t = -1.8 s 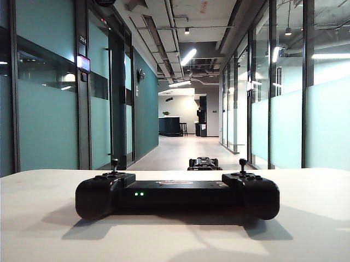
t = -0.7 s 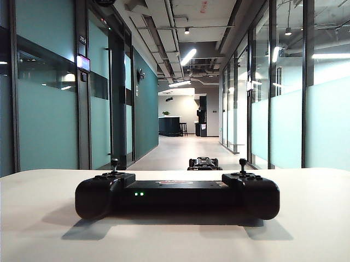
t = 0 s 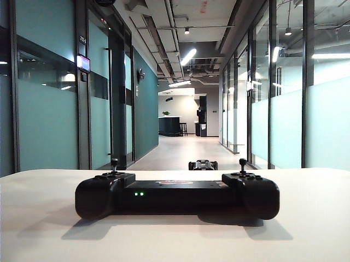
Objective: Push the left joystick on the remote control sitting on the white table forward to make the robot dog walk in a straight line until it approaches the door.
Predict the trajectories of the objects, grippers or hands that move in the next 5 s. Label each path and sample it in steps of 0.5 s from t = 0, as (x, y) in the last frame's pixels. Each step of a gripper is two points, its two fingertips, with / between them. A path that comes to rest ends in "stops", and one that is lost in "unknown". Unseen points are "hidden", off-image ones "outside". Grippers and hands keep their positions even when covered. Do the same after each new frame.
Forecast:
black remote control: (177, 196) (177, 196) (177, 196) (177, 196) (177, 196) (177, 196) (177, 196) (179, 196) (182, 195) (187, 195) (191, 195)
robot's left gripper: outside (79, 24)/(79, 24) (93, 31)/(93, 31) (95, 32)/(95, 32) (96, 31)/(96, 31) (97, 30)/(97, 30) (97, 30)/(97, 30) (97, 30)/(97, 30) (97, 32)/(97, 32) (119, 105)/(119, 105) (125, 144)/(125, 144)
robot's right gripper: outside (274, 34)/(274, 34) (261, 92)/(298, 99) (234, 127)/(296, 140) (225, 171)/(284, 178) (223, 191)/(281, 196) (224, 202)/(282, 205) (233, 211)/(274, 213) (240, 211)/(273, 213) (246, 211)/(280, 213) (248, 211)/(282, 213)

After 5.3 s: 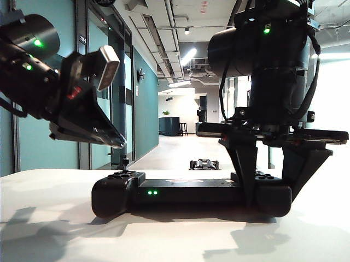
robot dog: (204, 165) (204, 165) (204, 165) (204, 165) (204, 164) (203, 160) (203, 156) (202, 152) (202, 148) stops
robot's left gripper: (128, 148)/(128, 148) (141, 170)/(141, 170) (143, 166)/(143, 166) (145, 167)/(145, 167) (146, 165)/(146, 165) (148, 166)/(148, 166) (148, 166)/(148, 166) (148, 166)/(148, 166) (144, 97)/(144, 97) outside outside
robot's right gripper: (248, 211)/(282, 213) (249, 211)/(283, 213) (248, 211)/(282, 213) (249, 211)/(283, 214) (249, 211)/(283, 214) (249, 212)/(284, 214) (249, 212)/(284, 214) (249, 212)/(284, 214) (249, 211)/(283, 213) (235, 209)/(288, 211) (258, 118)/(284, 121)

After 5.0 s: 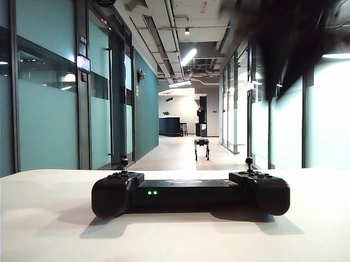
robot's right gripper: (267, 106)/(277, 107) outside outside outside outside outside outside outside outside outside outside

